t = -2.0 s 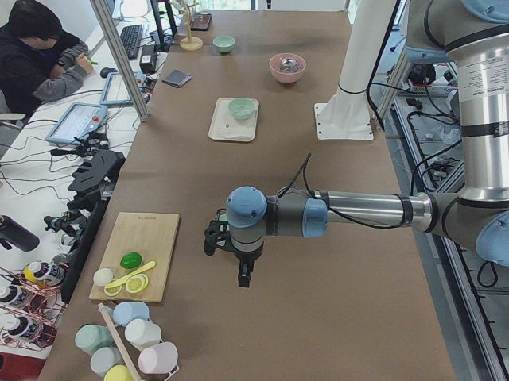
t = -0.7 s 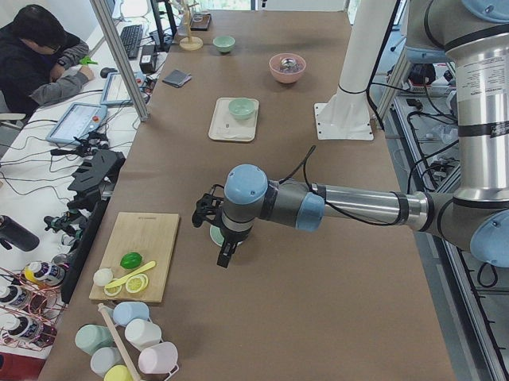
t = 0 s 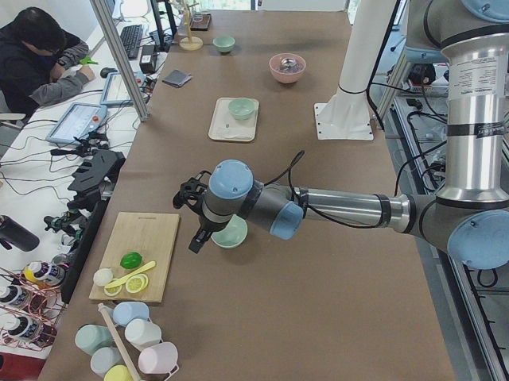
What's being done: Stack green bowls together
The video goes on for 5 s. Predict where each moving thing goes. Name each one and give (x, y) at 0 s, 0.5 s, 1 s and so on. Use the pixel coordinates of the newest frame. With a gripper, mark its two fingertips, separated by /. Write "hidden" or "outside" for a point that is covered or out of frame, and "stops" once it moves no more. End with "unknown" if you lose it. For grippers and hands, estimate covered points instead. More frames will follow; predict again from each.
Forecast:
green bowl: (228, 231) (228, 231) (228, 231) (228, 231) (228, 231) (228, 230) (228, 229) (228, 202) (229, 168) (232, 138) (238, 116)
robot's left gripper: (195, 246)/(213, 223) (202, 257)/(216, 234) (208, 262)/(218, 239) (211, 259)/(220, 237) (216, 253)/(223, 239) (217, 250)/(223, 239) (220, 243)/(220, 243) (220, 222)/(221, 221) (225, 184)/(225, 183) (230, 153)/(231, 152) (238, 126)/(238, 125)

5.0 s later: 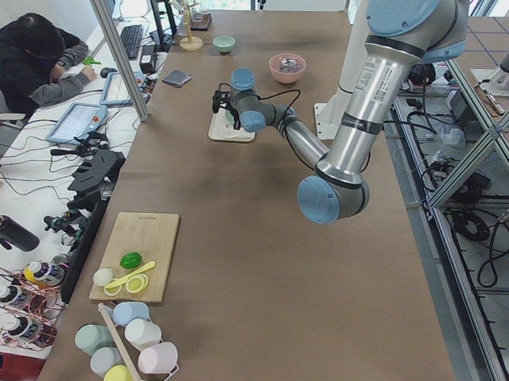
green bowl: (238, 116) (241, 103) (242, 96) (242, 98) (241, 101) (241, 103) stops
robot's left gripper: (238, 125)/(238, 125) (246, 110)/(246, 109) (243, 108)/(243, 107) (243, 110)/(243, 110) (242, 112)/(242, 111) (241, 113)/(241, 112) (241, 114)/(241, 113) (239, 115)/(239, 114) (239, 116)/(239, 116) (239, 116)/(239, 116) (239, 117)/(239, 111)

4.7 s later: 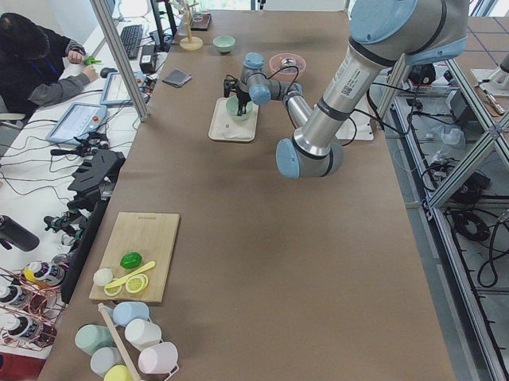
robot's left gripper: (239, 116)/(239, 115) (238, 115)/(239, 103) (235, 121)/(239, 107) (216, 154)/(227, 139) (206, 212)/(221, 192) (212, 229)/(226, 207) (213, 230)/(227, 208) (214, 229)/(227, 207) stops
robot's right gripper: (261, 11)/(259, 4) (261, 11)/(259, 4) (262, 11)/(259, 5) (261, 11)/(259, 5) (256, 12)/(254, 5) (238, 21)/(237, 14) (230, 32)/(229, 26) (229, 36)/(229, 33) (230, 37)/(230, 34) (230, 39)/(230, 36) (226, 40)/(226, 38)

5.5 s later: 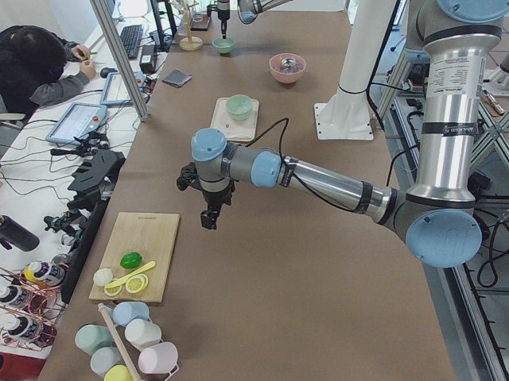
green bowl: (223, 45) (221, 45) (218, 42) (216, 42) (216, 52) (217, 63) (219, 73) (226, 83) (233, 94) (237, 99) (239, 101)
robot's left gripper: (214, 228)/(228, 206) (215, 232)/(229, 210) (216, 238)/(230, 215) (219, 264)/(233, 238) (236, 281)/(247, 253) (245, 282)/(255, 253) stops
robot's right gripper: (225, 40)/(225, 40) (223, 39)/(223, 39) (219, 36)/(219, 36) (219, 34)/(219, 34) (219, 45)/(220, 45) (222, 56)/(222, 56) (227, 69)/(227, 68) (234, 82)/(234, 82) (240, 89)/(241, 88) (243, 91)/(244, 91) (246, 94)/(246, 94)

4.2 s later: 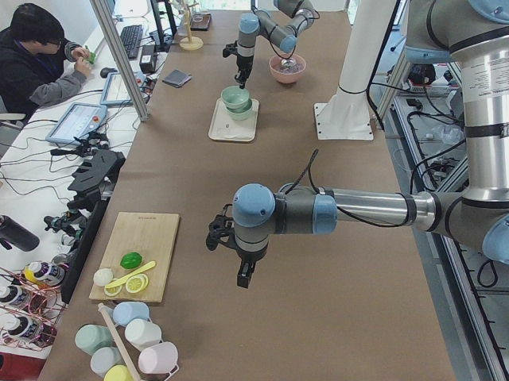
robot's left gripper: (246, 281)/(255, 252) (246, 281)/(255, 252) (246, 280)/(255, 251) (246, 281)/(255, 252) (246, 281)/(255, 252) (246, 282)/(255, 253) (247, 282)/(256, 253) (249, 278)/(255, 248) (248, 276)/(254, 246) (251, 290)/(255, 259) (241, 285)/(247, 255)
robot's right gripper: (242, 90)/(242, 90) (244, 92)/(244, 92) (247, 95)/(247, 95) (247, 96)/(247, 96) (246, 96)/(247, 95) (242, 95)/(246, 89) (233, 80)/(238, 71) (225, 50)/(227, 40) (234, 26)/(234, 16) (251, 13)/(251, 4) (265, 12)/(265, 4)

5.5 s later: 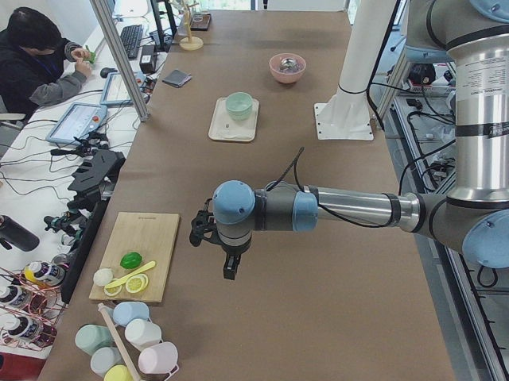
robot's left gripper: (232, 271)/(240, 242) (234, 272)/(242, 242) (235, 272)/(243, 243) (235, 272)/(243, 243) (235, 273)/(243, 243) (237, 274)/(245, 245) (242, 278)/(250, 249) stops

